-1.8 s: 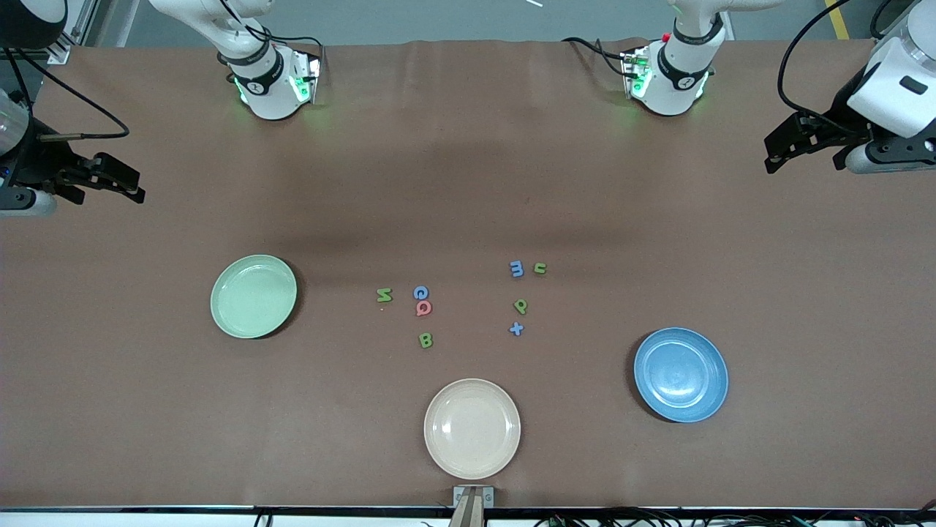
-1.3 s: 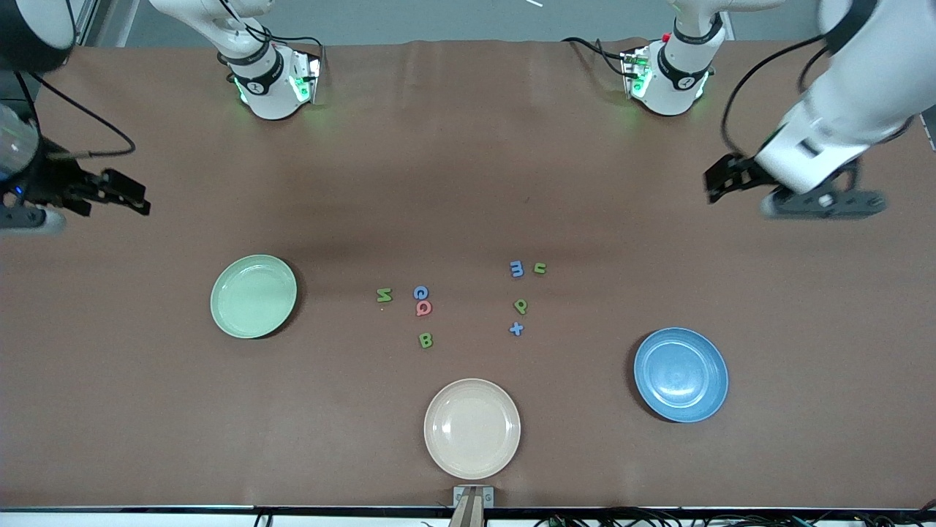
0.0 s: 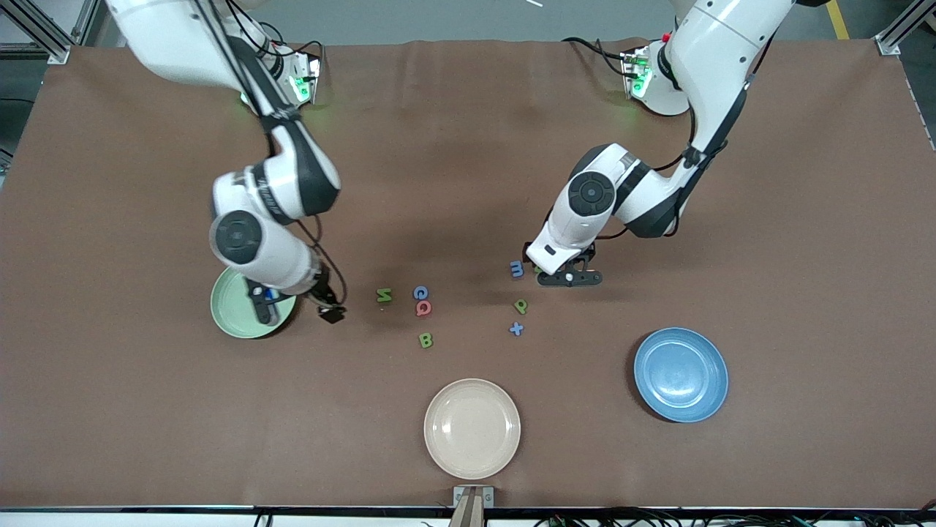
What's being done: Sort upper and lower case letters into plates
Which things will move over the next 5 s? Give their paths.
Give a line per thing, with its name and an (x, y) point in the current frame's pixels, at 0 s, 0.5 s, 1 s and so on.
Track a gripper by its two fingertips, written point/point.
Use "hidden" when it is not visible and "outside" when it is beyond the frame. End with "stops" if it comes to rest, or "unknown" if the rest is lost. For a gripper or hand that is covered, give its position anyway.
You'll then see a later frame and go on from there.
green letter N: (383, 294) hidden hidden hidden hidden hidden hidden hidden hidden (253, 285) (253, 285)
green letter u: (540, 268) hidden hidden hidden hidden hidden hidden hidden hidden (689, 351) (689, 351)
robot's left gripper: (536, 260)/(570, 258) (532, 264)/(560, 264) (529, 266)/(554, 267) (532, 267)/(552, 267) (531, 266)/(552, 267) (534, 264)/(547, 264) (557, 275)/(568, 275) (647, 328)/(660, 326) (679, 341)/(694, 339) (650, 342)/(691, 336) (560, 308)/(597, 297)
robot's right gripper: (325, 273)/(340, 310) (373, 276)/(383, 311) (378, 279)/(385, 309) (385, 289)/(388, 302) (320, 290)/(327, 302) (244, 284)/(255, 291) (243, 278)/(258, 287) (245, 283)/(278, 300) (342, 296)/(378, 307) (392, 293)/(430, 298) (398, 293)/(432, 296)

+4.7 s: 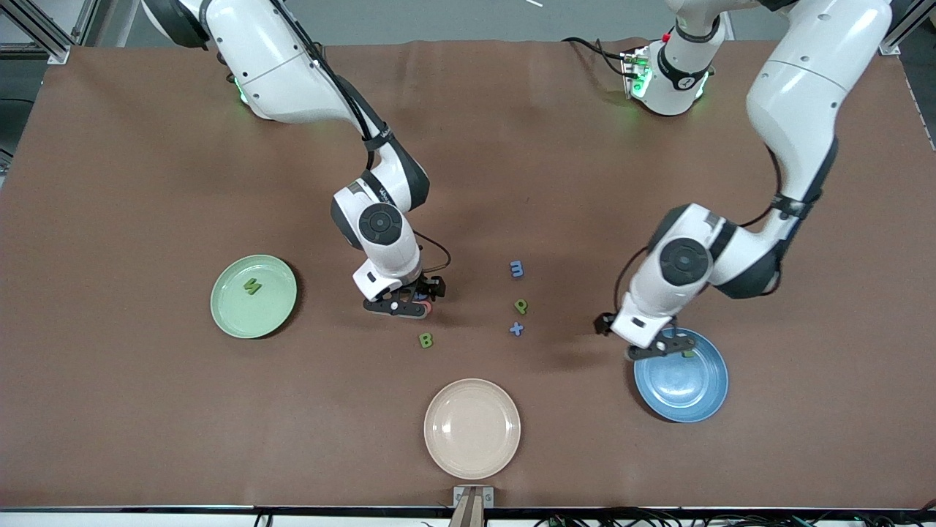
blue letter m: (516, 269) hidden hidden hidden hidden hidden hidden hidden (661, 356) stops
robot's left gripper: (608, 328)/(648, 319) (525, 288)/(560, 276) (510, 273)/(537, 263) (514, 267)/(524, 264) (536, 294)/(546, 289) (619, 332)/(630, 328) (663, 340)/(674, 336) (661, 343)/(676, 340) (638, 341)/(677, 332) (553, 313)/(589, 299) (519, 291)/(545, 278)
robot's right gripper: (396, 293)/(433, 297) (407, 292)/(430, 294) (405, 295)/(419, 297) (295, 314)/(310, 313) (257, 296)/(270, 293) (253, 296)/(279, 291) (314, 292)/(354, 294) (400, 307)/(436, 312) (411, 309)/(438, 313) (418, 311)/(432, 312) (370, 319)/(385, 320)

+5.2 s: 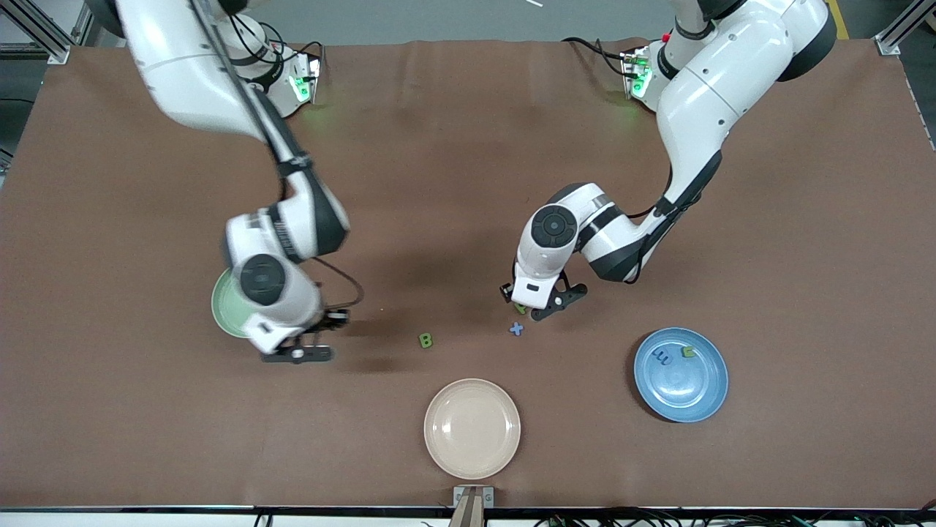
green letter B: (426, 340) (426, 340) (426, 340) (426, 340) (426, 340) (426, 340) (426, 340) (426, 340) (396, 340) (314, 340) (282, 329)
green letter p: (521, 306) hidden hidden hidden hidden hidden hidden hidden hidden (651, 369) (651, 369)
robot's left gripper: (516, 293)/(540, 280) (515, 304)/(537, 290) (515, 306)/(533, 294) (527, 314)/(536, 308) (585, 347)/(595, 342) (639, 364)/(651, 361) (650, 368)/(661, 366) (658, 370)/(675, 367) (625, 371)/(663, 362) (542, 344)/(577, 328) (520, 335)/(543, 315)
robot's right gripper: (314, 326)/(330, 326) (238, 316)/(253, 312) (234, 306)/(248, 302) (229, 308)/(268, 303) (321, 316)/(361, 320) (383, 337)/(422, 339) (403, 342)/(433, 341) (411, 341)/(431, 340) (409, 344)/(420, 343) (312, 347)/(325, 345) (235, 322)/(246, 319)

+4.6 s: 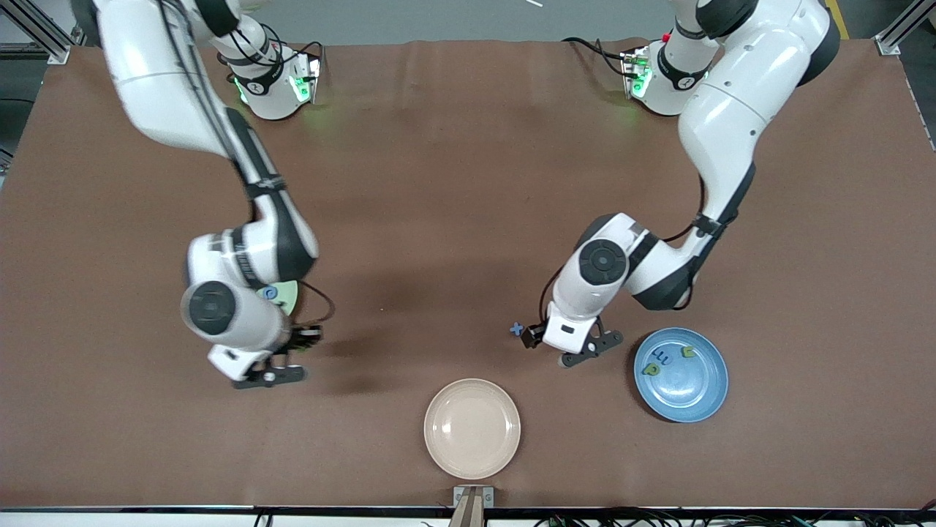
green letter B: (300, 340) (278, 326) (257, 313) stops
blue letter x: (516, 328) hidden hidden hidden hidden hidden hidden hidden hidden (683, 372) (683, 372)
robot's left gripper: (535, 340)/(568, 323) (518, 335)/(540, 314) (518, 334)/(534, 316) (517, 328)/(528, 316) (519, 330)/(527, 322) (572, 354)/(581, 347) (649, 364)/(660, 360) (688, 363)/(700, 361) (681, 370)/(707, 366) (686, 371)/(731, 365) (725, 320)/(778, 310)
robot's right gripper: (291, 344)/(304, 342) (236, 320)/(247, 317) (245, 315)/(261, 310) (208, 313)/(248, 305) (144, 268)/(189, 264) (65, 258)/(121, 256) (75, 250)/(129, 248) (61, 224)/(117, 222) (63, 209)/(118, 206) (58, 205)/(114, 203) (52, 198)/(110, 195)

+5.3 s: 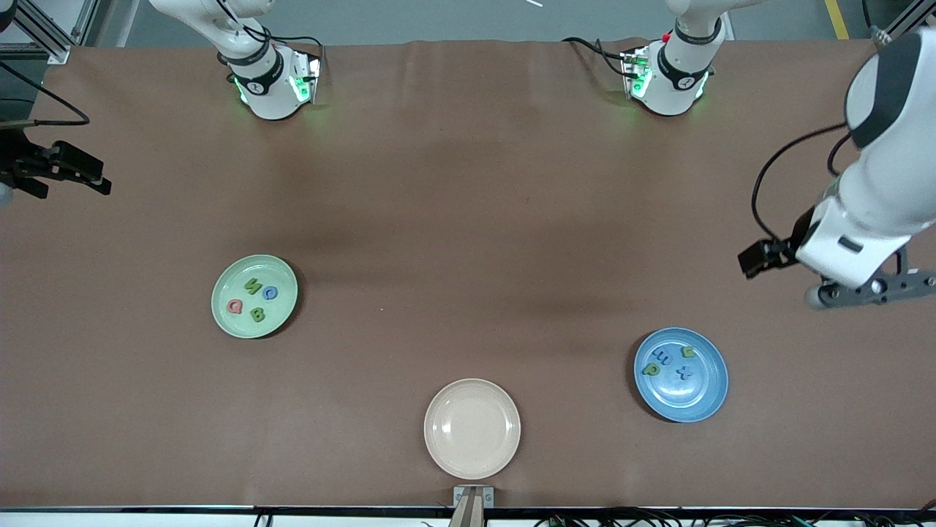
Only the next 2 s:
robot's left gripper: (747, 276)/(807, 266) (779, 215)/(844, 210) (763, 187)/(825, 182) (764, 182)/(826, 178) (768, 182)/(831, 177)

